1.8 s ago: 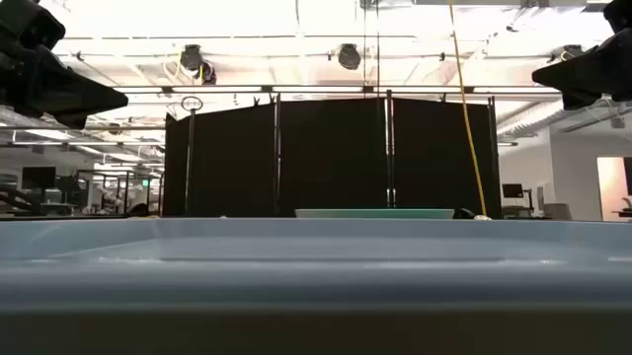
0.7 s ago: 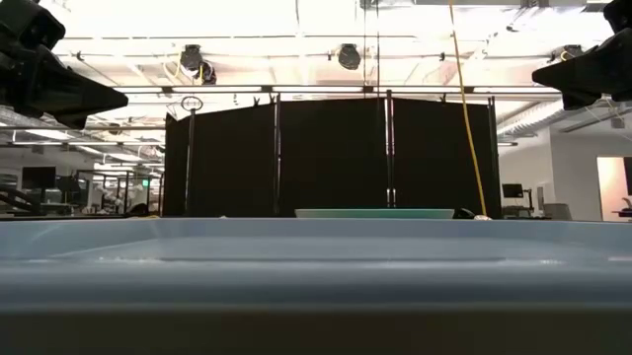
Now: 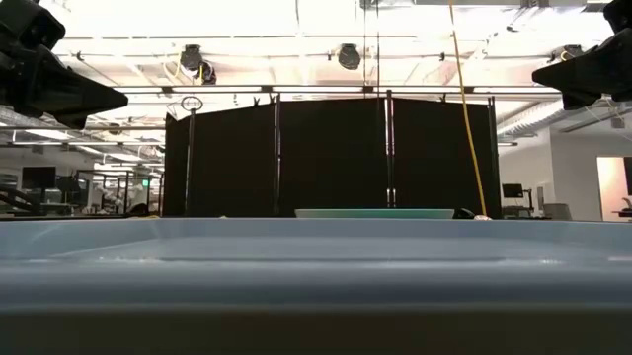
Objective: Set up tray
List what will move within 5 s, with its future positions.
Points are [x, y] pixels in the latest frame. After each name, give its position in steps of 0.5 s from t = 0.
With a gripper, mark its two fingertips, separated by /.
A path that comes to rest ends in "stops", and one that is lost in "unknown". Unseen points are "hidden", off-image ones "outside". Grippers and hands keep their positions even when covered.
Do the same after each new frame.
robot's right gripper: [533, 80]/[533, 80] [533, 74]/[533, 74] [546, 41]/[546, 41] [602, 35]/[602, 35] [498, 70]/[490, 74] [446, 193]/[435, 188] [421, 204]/[414, 198] [428, 210]/[422, 205] [432, 212]/[425, 207] [436, 233]/[429, 227] [425, 229]/[421, 225]

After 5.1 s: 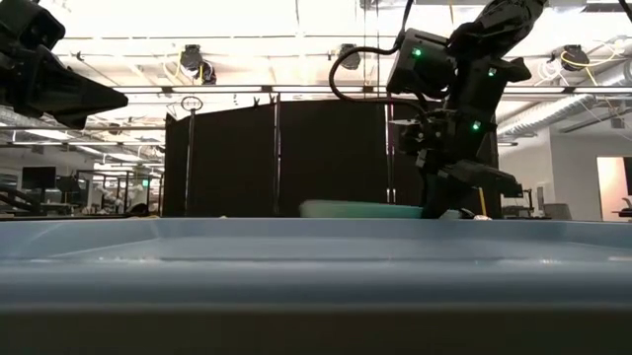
teal plate: [379, 212] [376, 180] [372, 148] [363, 127] [344, 124] [361, 137] [392, 166] [411, 200] [423, 219] [435, 224] [436, 224]
robot's right gripper: [422, 226]/[421, 225] [419, 218]/[419, 218] [413, 174]/[413, 174] [393, 96]/[393, 96] [421, 120]/[421, 120] [484, 148]/[484, 148] [580, 204]/[580, 204] outside outside outside outside

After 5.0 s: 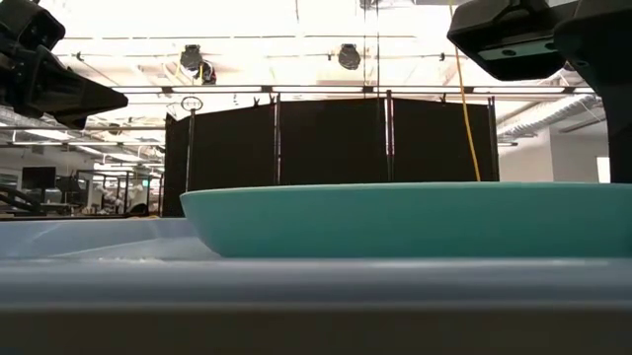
robot's left gripper: [128, 102]/[124, 100] [128, 102]/[124, 100] [128, 102]/[124, 100] [128, 102]/[124, 100] [128, 102]/[124, 100] [128, 101]/[125, 99] [135, 51]/[132, 43] [134, 39]/[130, 30] outside outside outside
robot's right gripper: outside outside outside/[559, 151] [630, 118]/[503, 106] [565, 35]/[471, 36] outside outside outside outside outside outside

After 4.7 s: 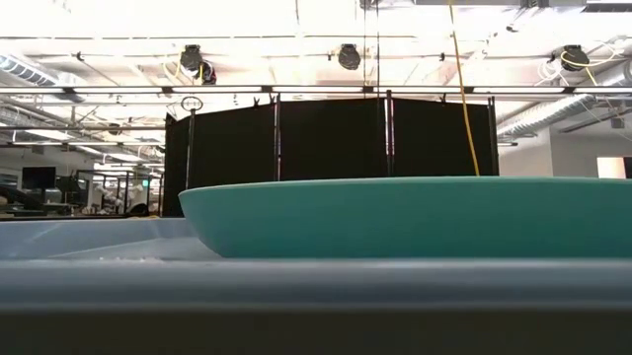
blue ribbed bowl: hidden hidden hidden hidden hidden hidden hidden [182, 44] [276, 56] [370, 69] [365, 111]
robot's left gripper: outside outside outside outside outside outside outside outside [283, 1]/[282, 0] [349, 27]/[349, 26] [335, 69]/[334, 68]

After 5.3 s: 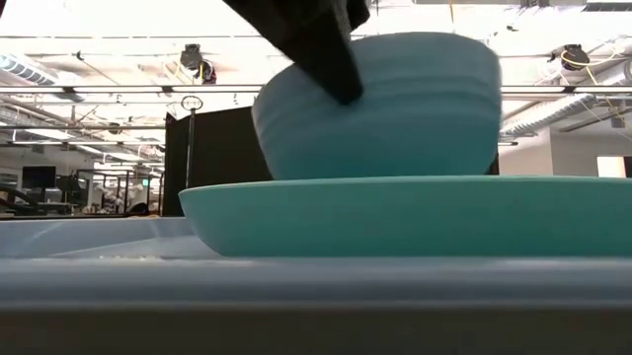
blue ribbed bowl: [377, 116] [391, 111] [396, 126] [391, 138] [400, 141] stops
robot's left gripper: [347, 98]/[346, 97] [356, 91]/[355, 90] [355, 113]/[355, 112] [352, 130]/[348, 128] [366, 121]/[359, 117] [387, 103]/[380, 93] outside outside outside outside outside

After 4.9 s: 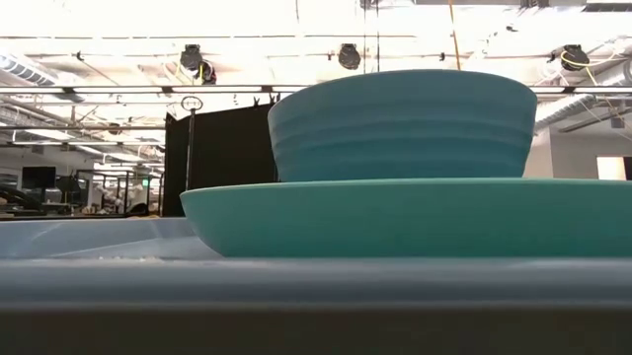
robot's right gripper: outside outside outside outside outside outside outside outside outside outside [627, 55]/[627, 55]

